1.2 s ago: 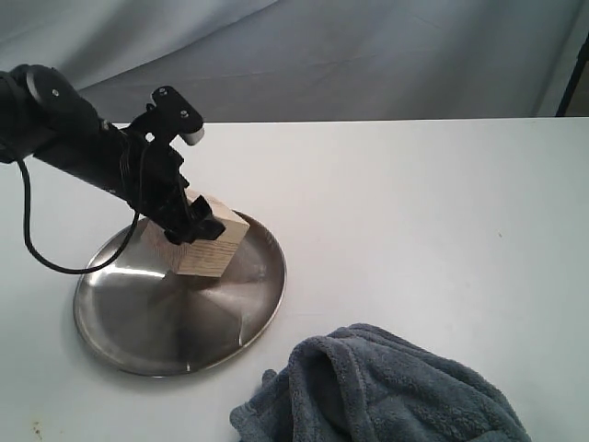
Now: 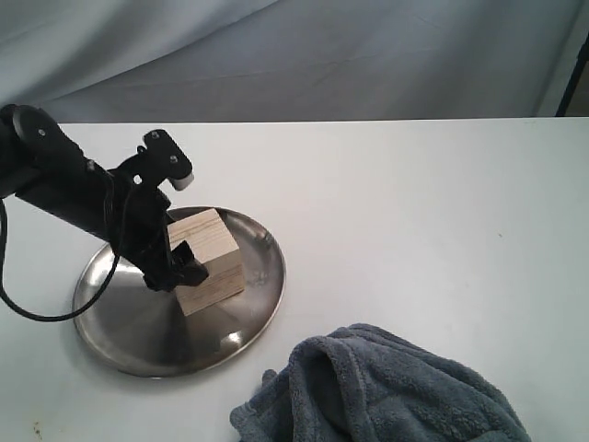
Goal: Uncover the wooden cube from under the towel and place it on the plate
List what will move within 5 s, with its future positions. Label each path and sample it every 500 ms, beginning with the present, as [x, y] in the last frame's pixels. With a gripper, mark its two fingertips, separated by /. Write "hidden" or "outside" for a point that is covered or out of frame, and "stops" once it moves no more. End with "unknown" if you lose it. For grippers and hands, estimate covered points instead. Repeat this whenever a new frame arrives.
wooden cube: [204, 261] [191, 264] [178, 266] stops
robot's left gripper: [178, 233]/[206, 278] [164, 243]/[191, 288] [154, 236]/[181, 285] [148, 216]/[178, 275] [109, 100]/[160, 172] [61, 37]/[123, 90] [21, 38]/[21, 38] outside outside stops

